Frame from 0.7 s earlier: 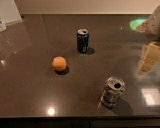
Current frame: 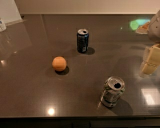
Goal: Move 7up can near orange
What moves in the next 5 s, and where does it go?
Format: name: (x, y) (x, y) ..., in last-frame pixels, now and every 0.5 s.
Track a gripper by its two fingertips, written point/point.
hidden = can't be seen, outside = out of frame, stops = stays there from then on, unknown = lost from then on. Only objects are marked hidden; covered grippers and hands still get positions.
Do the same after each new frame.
green and silver 7up can: (112, 92) (112, 92) (112, 92) (112, 92) (112, 92) (112, 92) (110, 89) (106, 84) (97, 75) (87, 66) (81, 63)
robot gripper: (136, 32)/(142, 76) (131, 41)/(141, 88) (122, 49)/(134, 100) (112, 57)/(125, 112) (107, 63)/(120, 117) (106, 68)/(116, 110) (103, 70)/(110, 101) (100, 69)/(104, 92) (92, 62)/(93, 81) (83, 52)/(82, 70) (78, 49)/(76, 66)

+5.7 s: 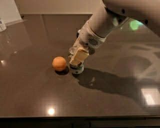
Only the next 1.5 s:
robot gripper: (73, 47)/(71, 63) (73, 43)/(71, 66) (74, 40)/(71, 70) (74, 38)/(71, 72)

